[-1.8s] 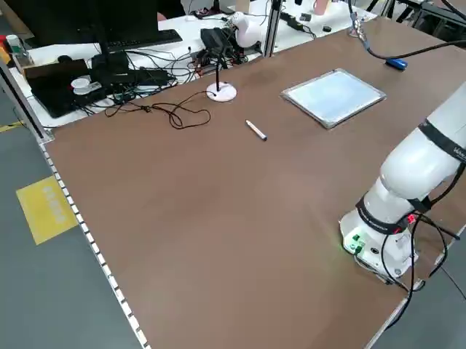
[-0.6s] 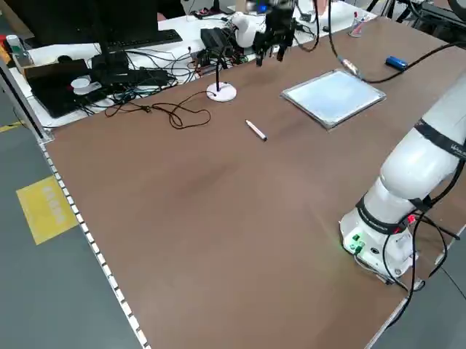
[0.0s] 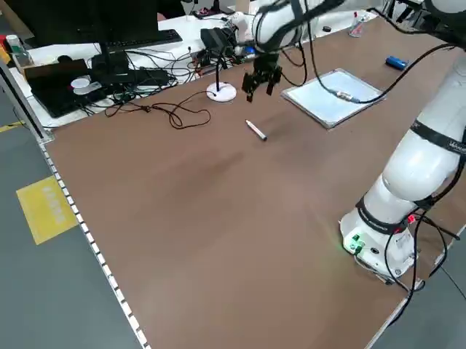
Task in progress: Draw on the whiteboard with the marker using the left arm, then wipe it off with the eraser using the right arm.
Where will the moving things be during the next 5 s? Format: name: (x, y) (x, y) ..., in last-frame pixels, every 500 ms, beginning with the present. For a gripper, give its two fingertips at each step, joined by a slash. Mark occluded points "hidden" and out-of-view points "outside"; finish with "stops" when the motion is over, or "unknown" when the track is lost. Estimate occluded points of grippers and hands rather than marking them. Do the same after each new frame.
white marker with black tip: (256, 130) (256, 130) (256, 130) (256, 130) (256, 130) (260, 125) (280, 104) (301, 85) (321, 79) hidden hidden
left gripper: (249, 101)/(269, 95) (250, 114)/(267, 108) (252, 127)/(266, 121) (253, 137)/(265, 132) (255, 135)/(262, 131) (261, 129)/(265, 126) (282, 107)/(285, 103) (304, 88)/(306, 84) (327, 82)/(330, 79) (340, 79)/(343, 77) (346, 80)/(349, 77)

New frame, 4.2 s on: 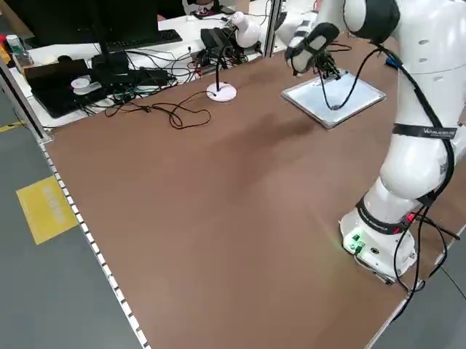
left gripper: (336, 79)/(339, 76) (343, 80)/(345, 77) (349, 80)/(351, 77) (352, 81)/(354, 78) (350, 83)/(352, 80) (348, 85)/(351, 82) (347, 87)/(349, 84) (343, 86)/(345, 83) (341, 85)/(343, 82) stops

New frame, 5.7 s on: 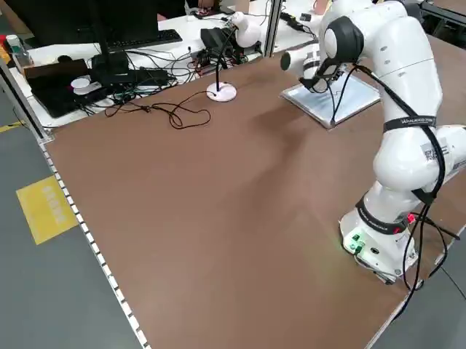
white marker with black tip: hidden hidden (321, 60) (308, 65) (288, 75) (274, 93) (260, 112) (255, 121) (255, 124) (253, 126) (251, 127)
left gripper: (337, 75)/(340, 72) (332, 70)/(335, 67) (327, 65)/(330, 61) (312, 68)/(315, 65) (291, 79)/(294, 76) (276, 98)/(280, 95) (261, 117)/(266, 114) (257, 126)/(261, 123) (258, 129)/(263, 127) (254, 130)/(265, 125) (250, 123)/(267, 116)

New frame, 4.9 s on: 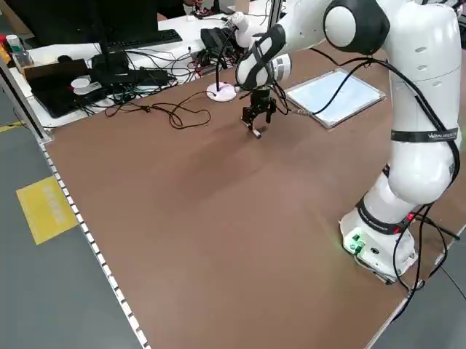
left gripper: (250, 129)/(268, 122) (246, 96)/(265, 91) (242, 63)/(261, 60) (237, 31)/(258, 29) outside outside outside outside outside outside outside

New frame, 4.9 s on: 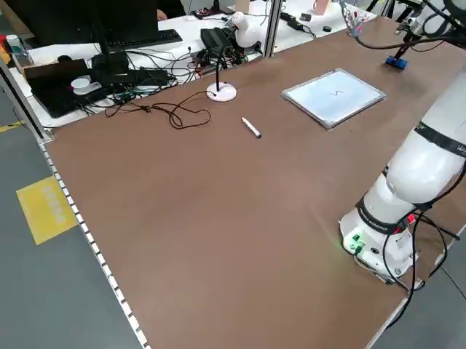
blue eraser: (396, 63) (391, 60) (385, 57) (374, 53) (364, 61) (355, 72) (349, 80) (347, 84) (344, 89) (339, 93) (336, 96)
right gripper: (394, 62)/(398, 59) (389, 59)/(392, 56) (382, 56)/(386, 53) (372, 50)/(376, 48) (362, 59)/(367, 57) (352, 70)/(357, 68) (346, 78)/(352, 75) (344, 82)/(349, 80) (341, 87)/(346, 84) (337, 91)/(342, 88) (333, 94)/(338, 91)

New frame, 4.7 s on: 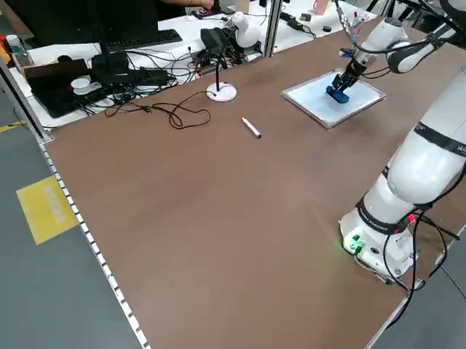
blue eraser: (337, 95) (335, 97) (336, 95) (341, 92) (346, 89) (346, 88) (343, 90) (339, 94) (338, 95) (337, 94) (346, 80)
right gripper: (335, 92)/(340, 89) (332, 94)/(337, 92) (334, 93)/(339, 90) (339, 90)/(344, 87) (344, 86)/(349, 84) (344, 86)/(349, 84) (341, 88)/(346, 85) (337, 92)/(342, 89) (335, 92)/(340, 89) (334, 91)/(340, 88) (343, 77)/(348, 75)

